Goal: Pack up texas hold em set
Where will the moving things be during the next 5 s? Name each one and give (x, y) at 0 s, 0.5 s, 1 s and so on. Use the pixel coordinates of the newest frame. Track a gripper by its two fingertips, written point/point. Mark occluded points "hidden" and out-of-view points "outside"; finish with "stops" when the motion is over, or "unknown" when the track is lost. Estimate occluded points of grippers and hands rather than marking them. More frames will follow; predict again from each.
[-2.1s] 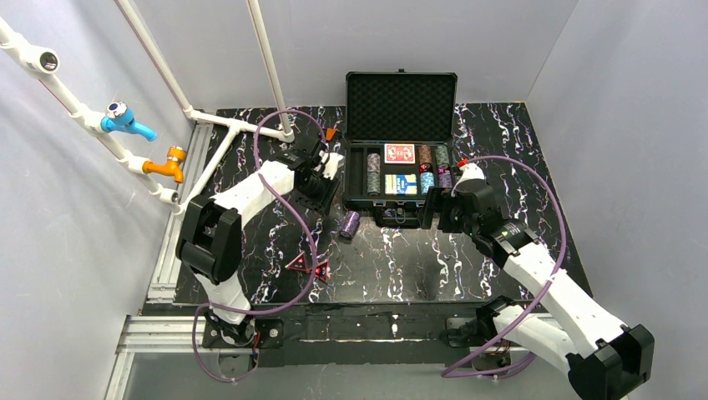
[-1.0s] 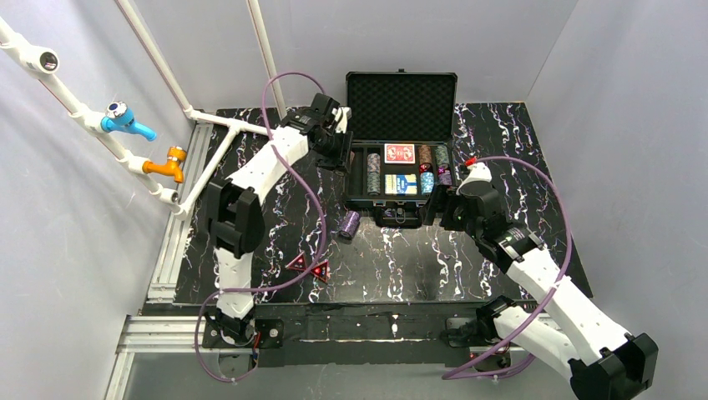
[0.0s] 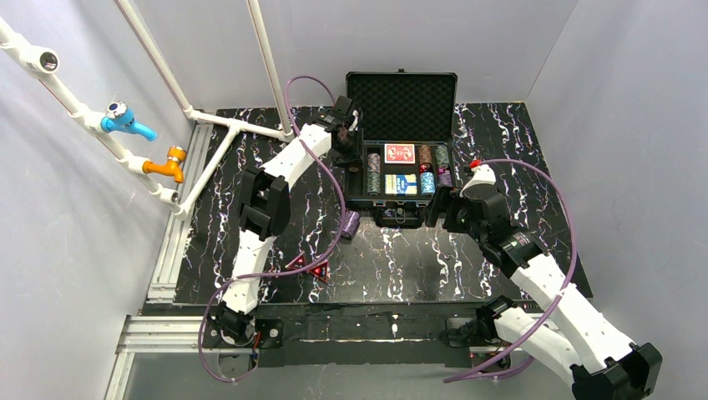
left gripper: (347, 167)/(362, 167) (347, 162)/(362, 162) (348, 165)/(362, 164) (348, 168)/(362, 167) (348, 170)/(361, 169) (348, 170)/(361, 170) (348, 166)/(363, 166) (345, 166)/(364, 167) (337, 161)/(358, 164) (320, 179)/(341, 184) (306, 200)/(329, 206)

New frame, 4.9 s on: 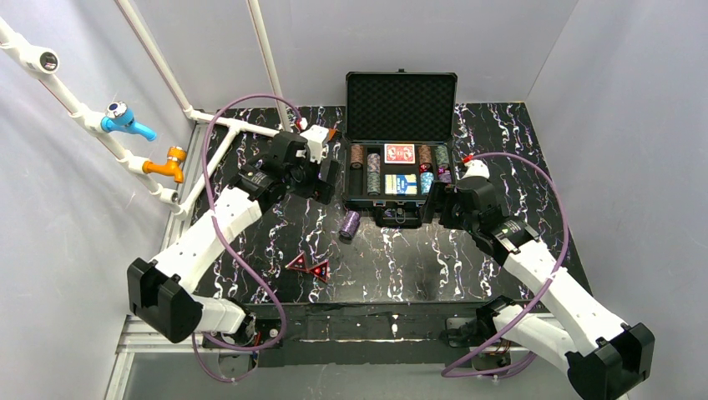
left gripper: (306, 197)/(329, 203) (306, 214)/(329, 220) (315, 219)/(337, 224) (322, 218)/(343, 224) (332, 229)/(352, 235) (336, 229)/(355, 235) (338, 229)/(356, 235) (340, 229)/(355, 234) (340, 228)/(355, 233) (333, 228)/(346, 234) (333, 218)/(347, 224)

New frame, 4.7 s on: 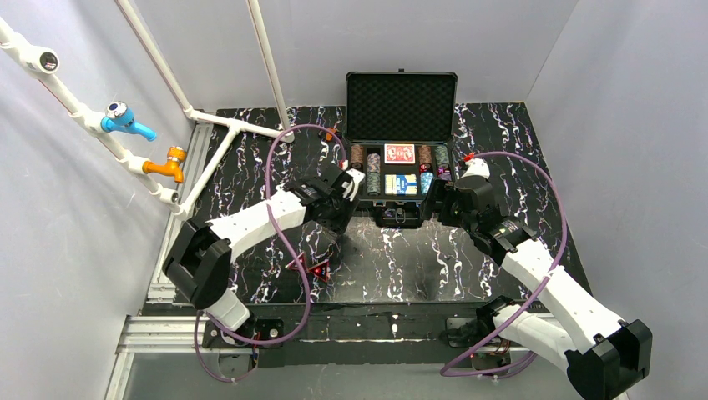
left gripper: (330, 229)/(343, 234) (336, 211)/(349, 217) (343, 195)/(356, 200) (345, 185)/(358, 188) (345, 180)/(359, 183) (347, 178)/(361, 180) (346, 175)/(364, 177) (336, 176)/(352, 179) (337, 182)/(352, 185) (344, 187)/(357, 190) (342, 179)/(356, 181)

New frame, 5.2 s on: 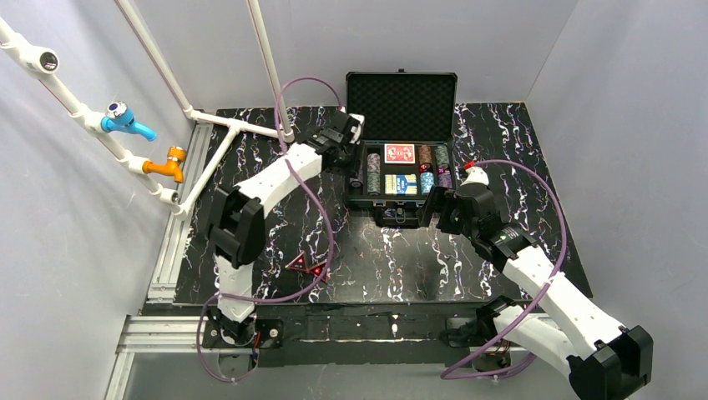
left gripper: (341, 175)/(355, 177) (304, 175)/(324, 179) (281, 182)/(305, 186) (269, 182)/(296, 184) (263, 181)/(291, 183) (252, 179)/(280, 181) (248, 176)/(275, 179) stops
right gripper: (421, 225)/(440, 230) (420, 223)/(439, 228) (417, 214)/(437, 219) (409, 205)/(430, 210) (363, 209)/(384, 217) (313, 233)/(334, 259) (288, 247)/(310, 271) (281, 255)/(302, 276) (281, 260)/(302, 277) stops

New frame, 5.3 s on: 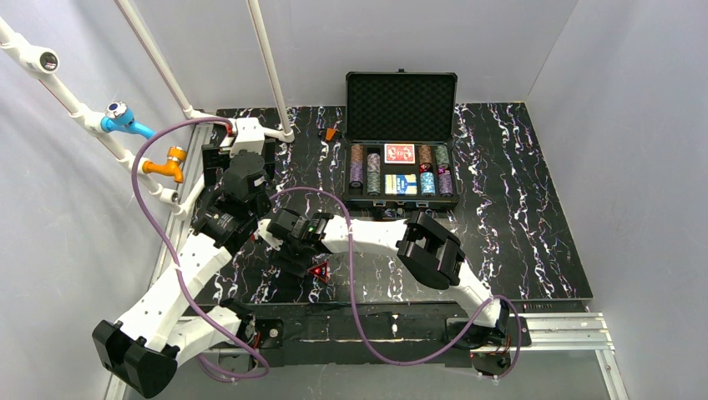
right gripper: (287, 263)/(303, 274) (292, 261)/(309, 272) (299, 258)/(316, 269) (318, 231)/(334, 242) (356, 198)/(372, 204) (384, 186)/(401, 186) (390, 185)/(406, 183) stops

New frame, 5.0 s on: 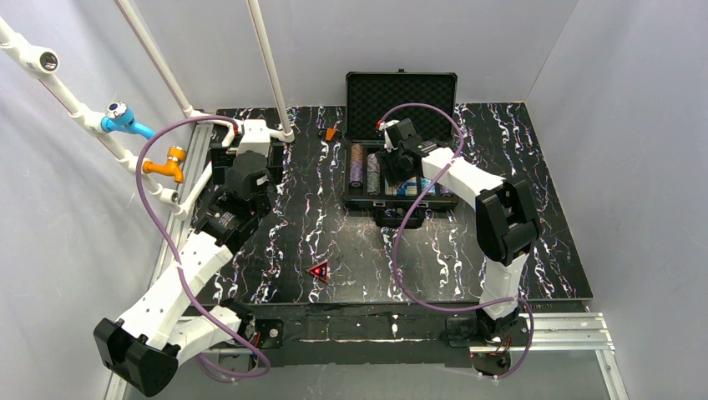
right gripper: (387, 183)/(407, 180) (387, 183)/(408, 180) (388, 184)/(410, 181) (388, 185)/(411, 181) (384, 182)/(408, 182) (379, 179)/(404, 182) (353, 204)/(374, 215) (320, 241)/(337, 260) (305, 259)/(327, 278) (303, 263)/(327, 280) (302, 269)/(325, 284)

